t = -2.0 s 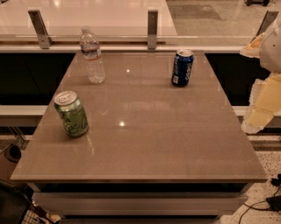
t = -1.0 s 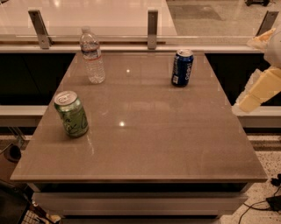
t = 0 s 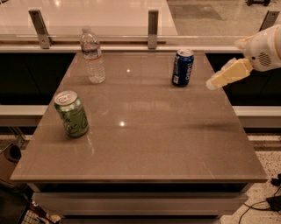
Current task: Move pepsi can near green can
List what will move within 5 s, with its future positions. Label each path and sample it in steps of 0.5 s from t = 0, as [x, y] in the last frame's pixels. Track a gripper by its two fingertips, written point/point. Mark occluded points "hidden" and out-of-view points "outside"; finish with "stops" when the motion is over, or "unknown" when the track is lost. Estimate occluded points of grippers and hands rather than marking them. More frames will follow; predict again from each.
blue pepsi can: [182, 68] [182, 68] [182, 68] [182, 68] [182, 68] [182, 68] [182, 68] [179, 69] [176, 70] stops
robot gripper: [209, 85]/[236, 43] [199, 82]/[226, 46] [192, 78]/[220, 44] [186, 76]/[214, 44] [178, 78]/[205, 50] [174, 80]/[199, 53] [170, 81]/[194, 55] [169, 75]/[183, 60] [168, 72]/[178, 62] stops

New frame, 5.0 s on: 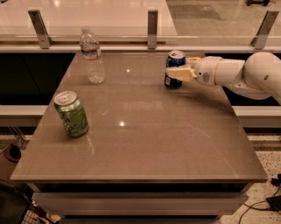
blue pepsi can: [175, 70] [176, 67] [176, 65] [171, 69] [163, 76] [153, 85] [140, 90] [129, 92] [121, 96] [118, 103] [116, 105]
robot gripper: [167, 72]/[176, 62] [168, 69]/[177, 59] [167, 68]/[177, 56] [162, 72]/[173, 60] [154, 80]/[164, 66] [143, 89]/[154, 74] [131, 95]/[142, 79] [119, 97]/[130, 82] [111, 101]/[122, 86] [107, 108]/[120, 93] [105, 111]/[118, 96]

